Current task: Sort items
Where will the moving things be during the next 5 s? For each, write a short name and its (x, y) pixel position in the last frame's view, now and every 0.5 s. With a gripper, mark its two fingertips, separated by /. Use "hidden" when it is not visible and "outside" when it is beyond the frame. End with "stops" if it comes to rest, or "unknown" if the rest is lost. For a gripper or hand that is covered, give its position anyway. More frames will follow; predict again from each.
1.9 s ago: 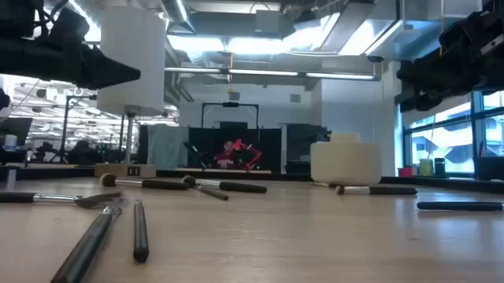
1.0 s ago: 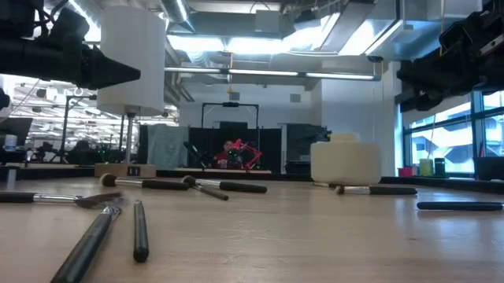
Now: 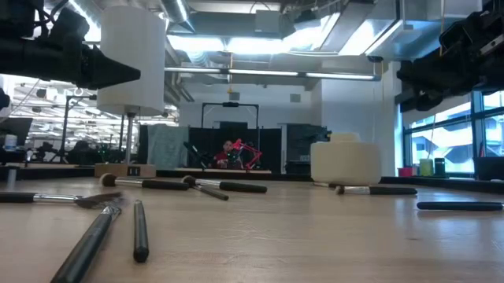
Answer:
slim black makeup brush: (369, 188) (369, 188) (369, 188) (369, 188) (369, 188) (369, 188) (369, 188) (374, 188) (376, 189) (384, 190) (387, 191)
robot's left gripper: (140, 77)/(140, 75) (140, 77)/(140, 75) (140, 77)/(140, 75) (140, 77)/(140, 75) (137, 60)/(139, 57) (135, 76)/(138, 74) (137, 92)/(140, 90) (140, 110)/(142, 108) (142, 91)/(145, 90) (140, 84)/(144, 83) (140, 79)/(143, 78)
robot's right gripper: (400, 77)/(398, 80) (400, 78)/(398, 79) (399, 52)/(397, 55) (396, 57)/(394, 61) (367, 111)/(368, 118) (343, 147)/(344, 150) (327, 178)/(326, 175) (343, 192)/(340, 190) (352, 207)/(350, 205) (342, 185)/(341, 184) (357, 159)/(355, 158)

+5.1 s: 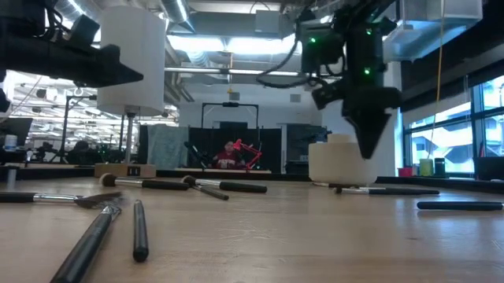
slim black makeup brush: (387, 191) (387, 191) (381, 185) (350, 151) (321, 97) (331, 140) (335, 150) (335, 150) hidden hidden hidden
black angled makeup brush: (378, 191) (378, 191) (391, 193) (407, 195) stops
robot's right gripper: (367, 161)/(365, 159) (356, 188)/(352, 184) (357, 194)/(357, 194) (302, 120)/(303, 120) (317, 78)/(317, 78) (326, 106)/(332, 107) (309, 97)/(315, 100) (341, 161)/(346, 160) (347, 190)/(352, 186) (358, 201)/(358, 200) (357, 193)/(359, 192)

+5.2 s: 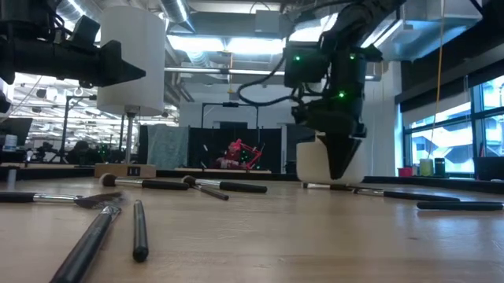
slim black makeup brush: (342, 188) (342, 188) (342, 188) (340, 187) (332, 186) (324, 184) (320, 143) (317, 94) (315, 89) (324, 125) (324, 150)
robot's right gripper: (332, 179)/(335, 177) (331, 172)/(335, 171) (325, 146)/(324, 144) (303, 178)/(306, 175) (304, 191)/(306, 188) (308, 186)/(308, 186) (321, 154)/(321, 154) (291, 73)/(292, 73) (315, 68)/(316, 68) (318, 85)/(322, 86) (314, 94)/(320, 95)

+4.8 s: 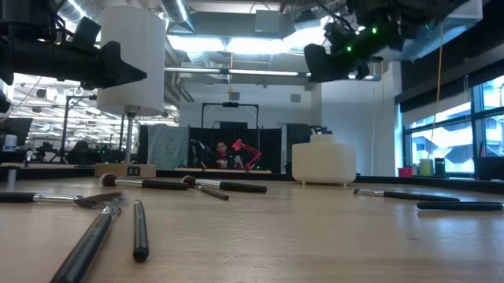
black angled makeup brush: (407, 195) (407, 195) (407, 195) (391, 169) (365, 127) (338, 85) (329, 81) (328, 113) (323, 150) stops
robot's right gripper: (311, 80)/(318, 80) (337, 114)/(342, 118) (345, 155)/(351, 158) (351, 198)/(358, 198) (349, 195)/(349, 195) (310, 67)/(310, 67) (327, 50)/(328, 50) (328, 89)/(328, 89) (320, 101)/(328, 104) (324, 106)/(329, 110) (369, 134)/(370, 136)

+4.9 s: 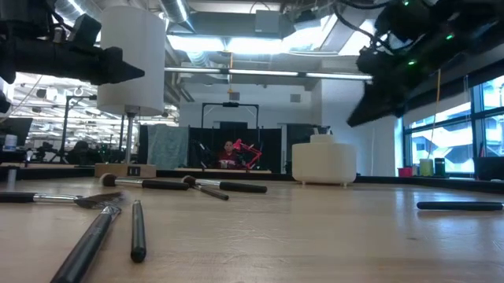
black small-tipped makeup brush: (484, 206) (484, 206) (484, 206) (484, 206) (450, 175) (364, 99) (354, 94) (353, 112) (351, 131) (349, 151) (349, 151)
robot's left gripper: (141, 75)/(145, 75) (147, 63)/(150, 63) (146, 63)/(149, 64) (145, 67)/(149, 67) (145, 68)/(149, 67) (144, 67)/(147, 67) (143, 67)/(147, 67) (141, 57)/(145, 57) (141, 57)/(145, 57) (142, 61)/(146, 61) (141, 62)/(145, 62)
robot's right gripper: (349, 124)/(351, 125) (443, 137)/(437, 143) outside outside outside (380, 80)/(380, 80) (373, 73)/(373, 73) (368, 88)/(368, 88) (363, 103)/(361, 101) (365, 105)/(359, 101) (349, 108)/(344, 101)

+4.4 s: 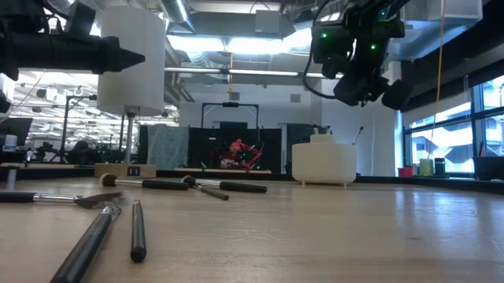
thick black round-headed makeup brush: (224, 186) (224, 186) (224, 186) (224, 186) (227, 186) (230, 186) (227, 126) (257, 93) (291, 112) (295, 123) (299, 146)
robot's right gripper: (365, 105)/(359, 102) (357, 107)/(351, 101) (290, 83)/(290, 80) (213, 120)/(218, 122) (185, 156)/(190, 156) (190, 184)/(196, 183) (192, 137)/(192, 137) (250, 66)/(251, 66) (286, 89)/(286, 89) (286, 101)/(287, 100) (284, 115)/(289, 112)

